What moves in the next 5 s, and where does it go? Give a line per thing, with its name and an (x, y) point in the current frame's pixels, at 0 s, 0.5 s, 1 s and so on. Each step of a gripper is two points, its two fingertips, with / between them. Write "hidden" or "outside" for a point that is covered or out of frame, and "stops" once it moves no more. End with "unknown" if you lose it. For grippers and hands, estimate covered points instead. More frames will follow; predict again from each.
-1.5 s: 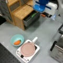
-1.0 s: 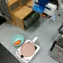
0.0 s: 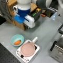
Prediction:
orange toy carrot: (18, 43) (18, 43) (18, 43) (18, 43) (18, 43) (18, 43) (18, 43) (17, 42) (18, 42) (19, 41) (19, 40)
gripper: (22, 23)/(28, 28) (12, 31)/(18, 36) (12, 34)/(18, 38) (14, 35)/(20, 40) (14, 37)/(20, 42) (14, 38)/(20, 43) (15, 39)/(20, 43) (16, 39)/(20, 43) (17, 41)/(17, 41) (17, 41)/(17, 41) (16, 41)/(18, 42)

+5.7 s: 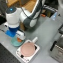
gripper: (13, 35)/(19, 39) (13, 31)/(20, 36) (14, 33)/(21, 37) (16, 35)/(21, 39) (16, 35)/(20, 40) (17, 34)/(20, 40) (19, 35)/(21, 41) (19, 35)/(21, 42) (18, 36)/(21, 43) (18, 37)/(20, 43) (18, 37)/(20, 43)

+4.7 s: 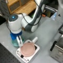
gripper: (18, 37)/(20, 43) (18, 37)/(20, 43) (18, 36)/(20, 42) (18, 35)/(19, 42) (18, 34)/(18, 41) (18, 35)/(17, 42) (18, 35)/(16, 42) (19, 36)/(16, 43) (20, 36)/(17, 43) (21, 37)/(18, 44) (21, 37)/(19, 44)

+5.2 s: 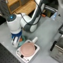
orange toy carrot: (20, 39) (19, 40) (18, 40) (17, 40) (16, 39) (16, 38) (16, 38) (19, 41) (23, 45) (25, 48) (25, 49)
gripper: (21, 37)/(19, 44) (21, 37)/(19, 44) (21, 39)/(21, 43) (21, 40)/(21, 42) (21, 39)/(20, 40) (20, 37)/(20, 39) (21, 36)/(21, 37) (22, 38)/(23, 39) (27, 42)/(28, 43) (28, 44)/(29, 45) (28, 45)/(29, 46)

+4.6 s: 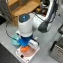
orange toy carrot: (25, 49) (25, 49) (25, 50) stops
gripper: (28, 44)/(29, 46) (28, 45)/(29, 47) (28, 46)/(29, 47) (27, 46)/(31, 49) (25, 45)/(32, 50) (25, 43)/(32, 48) (25, 38)/(32, 42) (24, 28)/(31, 32) (27, 20)/(34, 24) (32, 14)/(39, 17) (34, 13)/(40, 16)

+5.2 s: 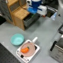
grey fabric drawer: (32, 18) (32, 18) (32, 18) (33, 18) (33, 18) (34, 19) stops
gripper: (33, 14)/(40, 16) (33, 14)/(40, 17) (34, 16)/(40, 19) (34, 17)/(41, 20) (36, 18)/(42, 21) (37, 19)/(44, 22) (37, 20)/(44, 24) (35, 19)/(42, 23) (32, 19)/(39, 23) (28, 22)/(35, 26) (25, 26)/(32, 30)

